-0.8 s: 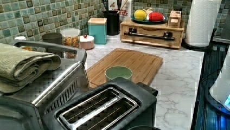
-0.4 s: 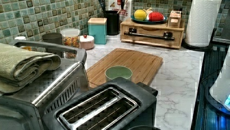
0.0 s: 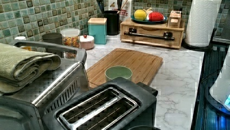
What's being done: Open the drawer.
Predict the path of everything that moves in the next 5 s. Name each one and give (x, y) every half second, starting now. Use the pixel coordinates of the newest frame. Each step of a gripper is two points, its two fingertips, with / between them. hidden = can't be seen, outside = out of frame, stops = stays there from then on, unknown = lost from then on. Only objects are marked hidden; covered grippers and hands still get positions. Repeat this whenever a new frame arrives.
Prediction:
wooden drawer with black handle: (151, 34) (151, 34) (151, 34) (151, 34) (151, 34) (151, 34) (151, 34) (151, 34) (151, 34) (151, 36) (148, 40)
black robot gripper: (103, 12)/(119, 9) (116, 23)/(126, 18) (136, 32)/(142, 25) (144, 30)/(148, 24) (141, 21)/(145, 17) (144, 34)/(147, 27) (147, 47)/(150, 38) (145, 48)/(148, 39) (144, 48)/(148, 39) (141, 48)/(145, 39) (136, 57)/(141, 47)

